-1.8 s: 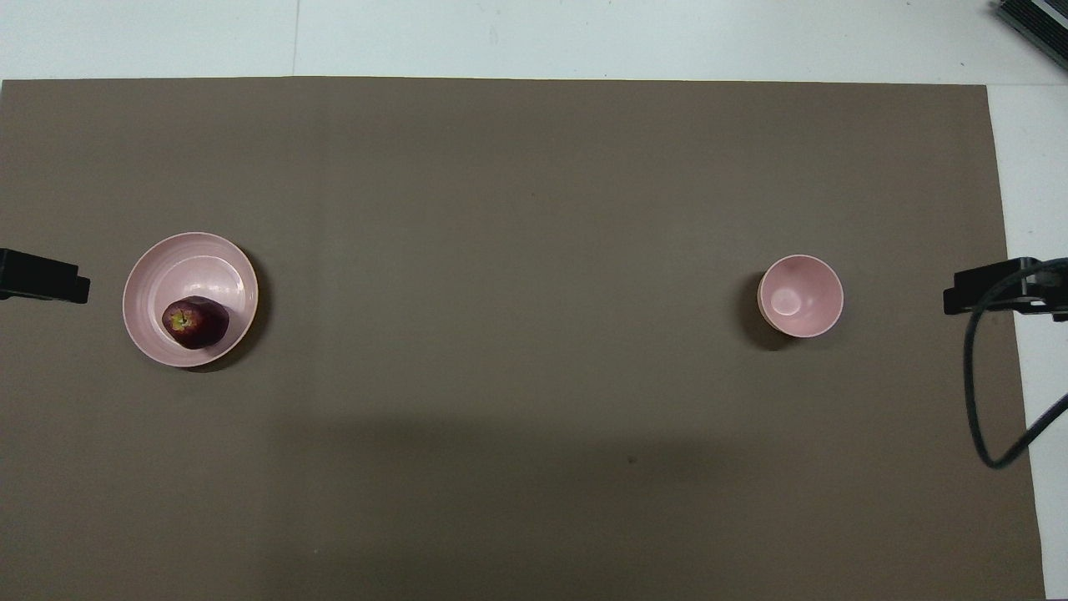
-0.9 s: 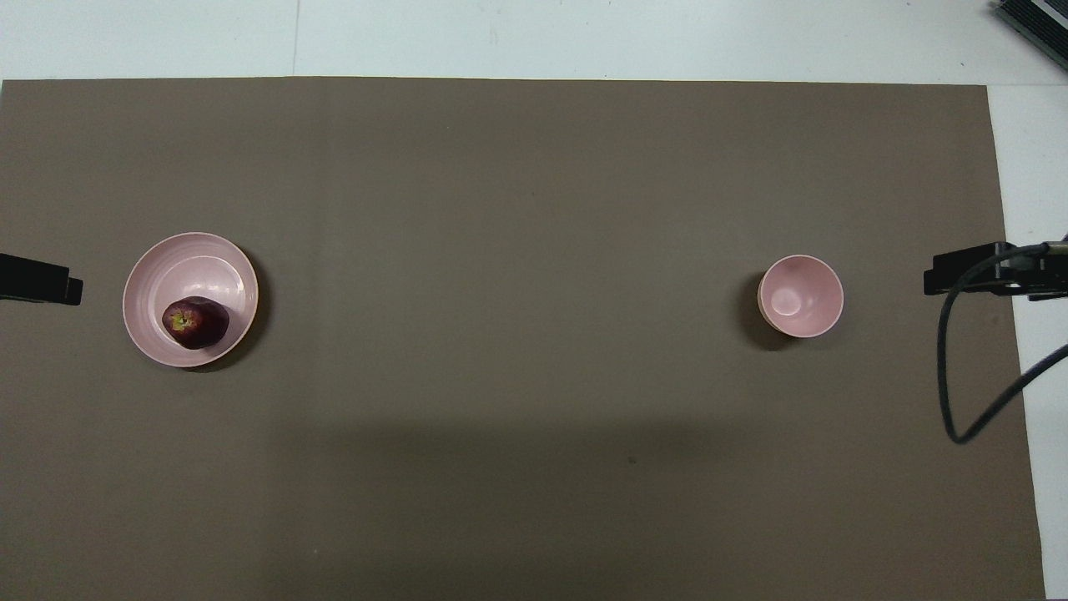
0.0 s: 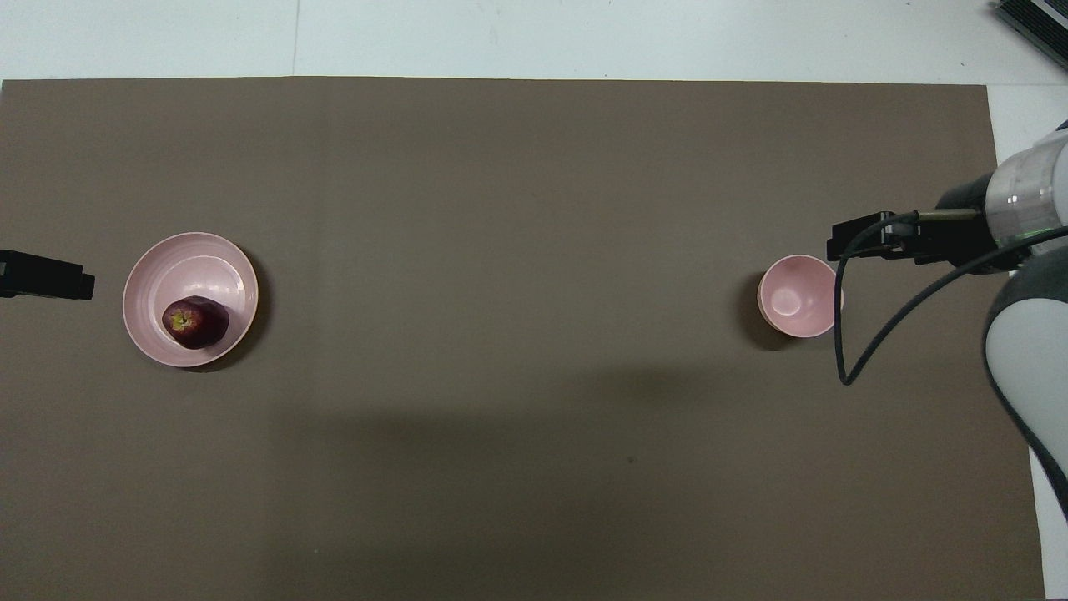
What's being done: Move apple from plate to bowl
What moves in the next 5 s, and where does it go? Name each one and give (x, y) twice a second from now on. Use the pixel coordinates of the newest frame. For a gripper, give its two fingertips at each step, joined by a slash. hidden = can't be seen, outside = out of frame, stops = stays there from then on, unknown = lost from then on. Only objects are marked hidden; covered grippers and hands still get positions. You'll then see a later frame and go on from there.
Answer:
dark red apple: (195, 322) (195, 322) (195, 322) (195, 322) (195, 322) (187, 305) (217, 273) (309, 241) (394, 227) (432, 230) (440, 228)
robot's left gripper: (81, 286)/outside (123, 283)/(39, 273) (169, 300)/(96, 288) (210, 292)/(146, 284) (213, 314)/(154, 305) (201, 310)/(157, 304) (212, 260)/(170, 259) (313, 225)/(280, 232) (397, 211)/(370, 225) (435, 215)/(406, 225) (440, 213)/(411, 222)
robot's right gripper: (914, 254)/(832, 250) (861, 252)/(785, 242) (732, 232)/(668, 217) (663, 253)/(602, 234) (628, 264)/(569, 244) (600, 276)/(543, 253) (567, 268)/(519, 229) (519, 243)/(497, 174) (481, 245)/(469, 174) (470, 244)/(460, 174) (457, 251)/(449, 181)

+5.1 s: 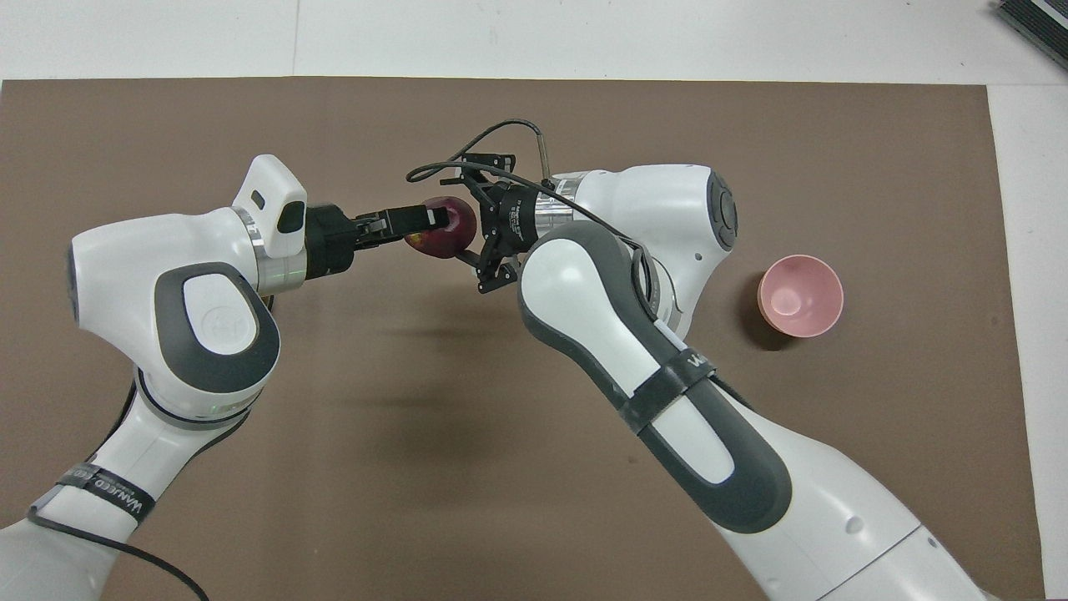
dark red apple: (441, 227) (447, 225) (448, 225) (469, 214) (565, 228) (703, 276) (800, 302) (818, 302) (809, 300) (800, 300) (793, 302)
robot's left gripper: (442, 212)/(413, 222) (451, 209)/(421, 217) (452, 208)/(421, 216) (444, 179)/(398, 193) (424, 194)/(367, 190) (364, 207)/(308, 203) (298, 223)/(231, 206) (183, 247)/(100, 228) (147, 274)/(55, 250) (107, 281)/(3, 254) (88, 279)/outside
robot's right gripper: (453, 255)/(444, 185) (446, 253)/(438, 194) (445, 250)/(439, 194) (468, 242)/(461, 186) (569, 247)/(551, 191) (715, 291)/(670, 258) (827, 302)/(778, 290) (842, 298)/(794, 286) (829, 295)/(784, 283) (819, 296)/(775, 284) (826, 298)/(769, 283)

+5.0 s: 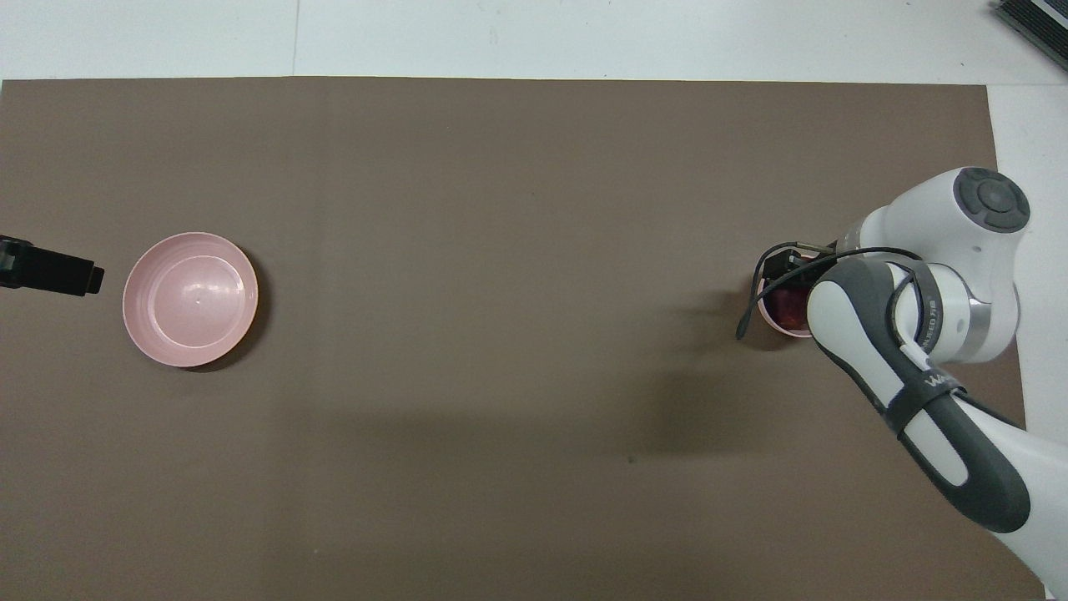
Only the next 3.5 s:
robot's left gripper: (89, 279)/outside (68, 285)/outside (61, 285)/outside (61, 285)/outside (61, 286)/outside (68, 290)/outside (54, 287)/outside (29, 286)/outside
robot's right gripper: (826, 298)/(769, 282) (846, 277)/(785, 260) (878, 277)/(797, 265) (985, 301)/(882, 286) outside/(999, 307) (1064, 333)/(957, 326) outside/(973, 312) outside/(974, 315)

